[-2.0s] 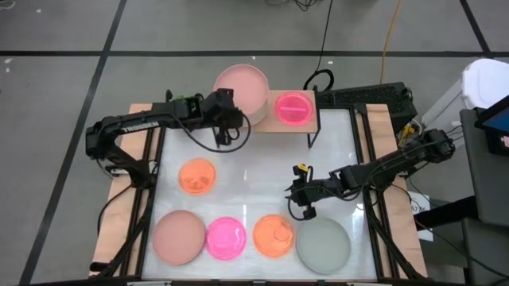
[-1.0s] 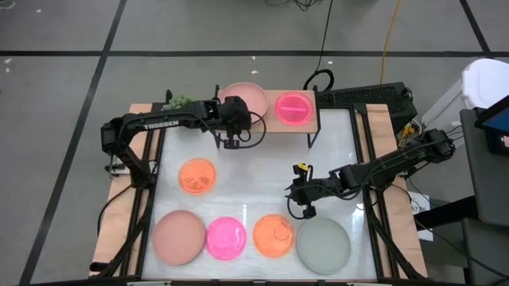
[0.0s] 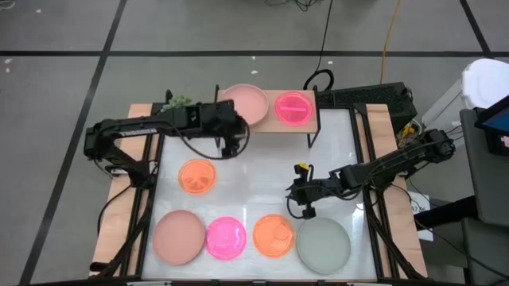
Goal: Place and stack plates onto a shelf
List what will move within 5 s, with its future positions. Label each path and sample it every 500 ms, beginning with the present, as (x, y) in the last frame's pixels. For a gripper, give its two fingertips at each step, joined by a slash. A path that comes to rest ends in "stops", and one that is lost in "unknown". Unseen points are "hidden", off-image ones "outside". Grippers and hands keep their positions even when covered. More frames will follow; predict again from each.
translucent orange plate: (273, 235) (273, 235) (273, 235) (273, 235) (273, 235) (273, 235) (273, 234) (275, 225) (279, 204) (284, 179) (286, 157)
robot's left gripper: (245, 124)/(246, 137) (243, 172)/(241, 186) (244, 190)/(242, 204) (247, 198)/(245, 212) (245, 207)/(242, 221) (244, 210)/(241, 224) (244, 209)/(241, 223) (243, 206)/(240, 221) (244, 198)/(241, 212) (243, 193)/(241, 206) (243, 190)/(241, 203)
robot's right gripper: (285, 195)/(284, 190) (285, 219)/(283, 213) (281, 241)/(279, 235) (282, 262)/(280, 254) (284, 261)/(282, 253) (286, 255)/(284, 250) (284, 252)/(284, 251) (281, 245)/(281, 245) (287, 221)/(287, 221) (290, 197)/(290, 197) (292, 173)/(292, 173)

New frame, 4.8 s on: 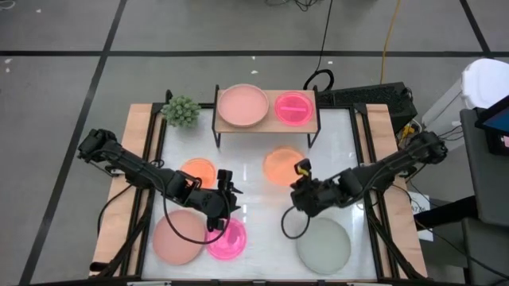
translucent orange plate: (285, 166) (288, 144) (291, 121) (292, 107) stops
robot's left gripper: (243, 193)/(240, 206) (243, 186)/(241, 199) (243, 185)/(241, 197) (242, 185)/(241, 197) (242, 185)/(241, 198) (242, 185)/(241, 198) (242, 186)/(241, 199) (242, 186)/(241, 199) (231, 197)/(229, 209) (212, 214)/(210, 227) (193, 233)/(194, 246)
robot's right gripper: (290, 184)/(290, 184) (295, 154)/(295, 154) (297, 132)/(297, 132) (296, 124)/(296, 124) (297, 119)/(297, 119) (294, 119)/(294, 119) (295, 119)/(295, 117) (292, 121)/(292, 116) (288, 153)/(288, 148) (286, 190)/(285, 185) (288, 204)/(287, 198)

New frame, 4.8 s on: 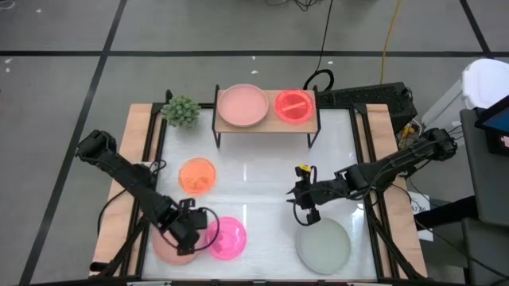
large dusty pink plate: (178, 237) (178, 237) (178, 237) (178, 237) (178, 232) (169, 221) (190, 204) (213, 172) (232, 138) (243, 106) (242, 99)
robot's left gripper: (198, 225)/(198, 238) (191, 245)/(192, 258) (190, 259)/(191, 272) (189, 258)/(190, 267) (185, 255)/(186, 257) (176, 244)/(176, 244) (191, 233)/(191, 233) (213, 201)/(213, 201) (227, 160)/(227, 161) (235, 132)/(235, 132) (234, 116)/(234, 117)
robot's right gripper: (286, 199)/(285, 194) (288, 206)/(287, 201) (289, 206)/(287, 200) (289, 206)/(288, 200) (289, 206)/(288, 200) (289, 206)/(288, 200) (290, 205)/(288, 200) (293, 204)/(292, 199) (298, 200)/(297, 195) (299, 198)/(297, 192) (298, 193)/(297, 188)

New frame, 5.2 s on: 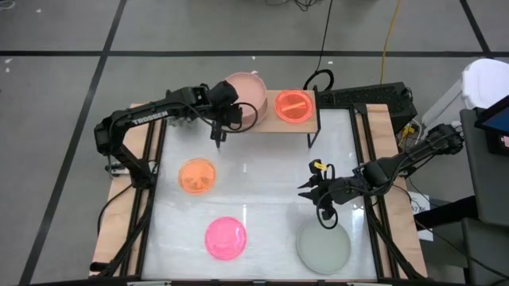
robot's left gripper: (234, 117)/(234, 118) (239, 116)/(239, 118) (239, 117)/(239, 119) (239, 115)/(239, 120) (243, 119)/(242, 128) (232, 152)/(232, 161) (230, 186)/(229, 195) (220, 211)/(219, 221) (207, 223)/(206, 233) (198, 223)/(197, 232) (199, 220)/(199, 229)
robot's right gripper: (298, 193)/(297, 188) (298, 193)/(297, 188) (299, 193)/(297, 188) (299, 193)/(297, 188) (299, 193)/(297, 188) (296, 195)/(295, 190) (277, 215)/(275, 209) (258, 228)/(256, 223) (248, 241)/(245, 237) stops

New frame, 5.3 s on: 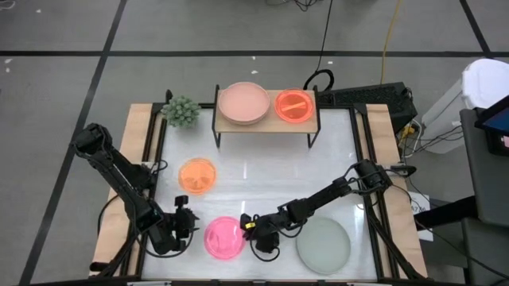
translucent hot pink plate: (224, 238) (224, 238) (220, 237) (218, 237) (219, 237) (222, 236) (227, 235) (230, 228) (234, 221) (243, 204) (261, 168)
robot's left gripper: (199, 220)/(199, 229) (199, 220)/(199, 229) (200, 220)/(199, 229) (195, 223)/(194, 232) (195, 230)/(194, 234) (202, 234)/(201, 237) (205, 232)/(205, 236) (205, 232)/(205, 236) (206, 222)/(207, 230) (207, 207)/(208, 220) (213, 191)/(216, 202)
robot's right gripper: (245, 237)/(243, 236) (247, 237)/(244, 236) (245, 236)/(245, 236) (247, 236)/(245, 235) (246, 236)/(243, 235) (248, 235)/(245, 233) (251, 237)/(246, 236) (250, 239)/(249, 239) (250, 231)/(250, 231) (257, 221)/(257, 221) (274, 186)/(274, 186)

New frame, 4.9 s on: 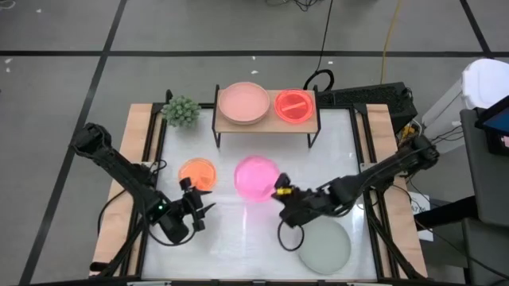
translucent hot pink plate: (257, 178) (273, 137) (284, 109) (290, 103) (292, 104) stops
robot's left gripper: (212, 193)/(215, 204) (216, 188)/(219, 196) (222, 188)/(224, 195) (223, 189)/(224, 195) (225, 188)/(226, 194) (226, 187)/(227, 194) (227, 189)/(227, 195) (228, 189)/(229, 196) (230, 191)/(231, 198) (229, 197)/(230, 204) (229, 203)/(230, 210)
robot's right gripper: (271, 195)/(271, 195) (282, 152)/(282, 152) (287, 128)/(287, 128) (294, 119)/(294, 119) (296, 118)/(296, 118) (297, 116)/(297, 115) (297, 118)/(296, 113) (298, 127)/(298, 121) (301, 165)/(301, 159) (310, 200)/(309, 193) (320, 228)/(318, 222)

